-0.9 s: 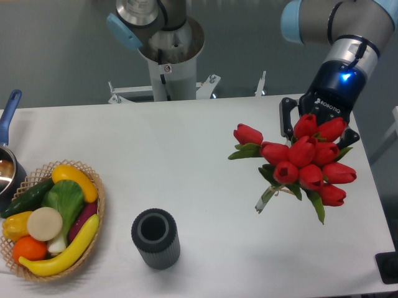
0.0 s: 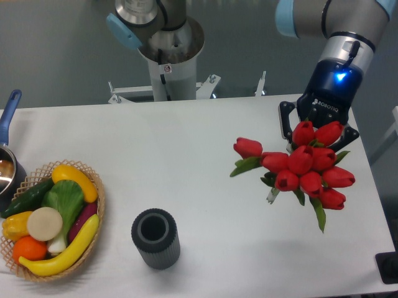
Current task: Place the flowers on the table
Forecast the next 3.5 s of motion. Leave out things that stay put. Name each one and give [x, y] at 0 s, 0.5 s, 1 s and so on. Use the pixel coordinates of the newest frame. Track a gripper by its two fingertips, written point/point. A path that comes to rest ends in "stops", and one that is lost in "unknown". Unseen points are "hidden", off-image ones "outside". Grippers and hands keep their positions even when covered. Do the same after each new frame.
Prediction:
red tulip bouquet: [300, 168] [269, 197] [254, 213] [248, 220] [247, 223] stops
gripper: [302, 172]/[288, 165] [282, 191]/[268, 186] [265, 203]/[254, 198] [261, 214]/[252, 208] [256, 221]/[243, 211] [272, 216]/[241, 196] [305, 179]/[270, 160] [323, 124]/[293, 100]

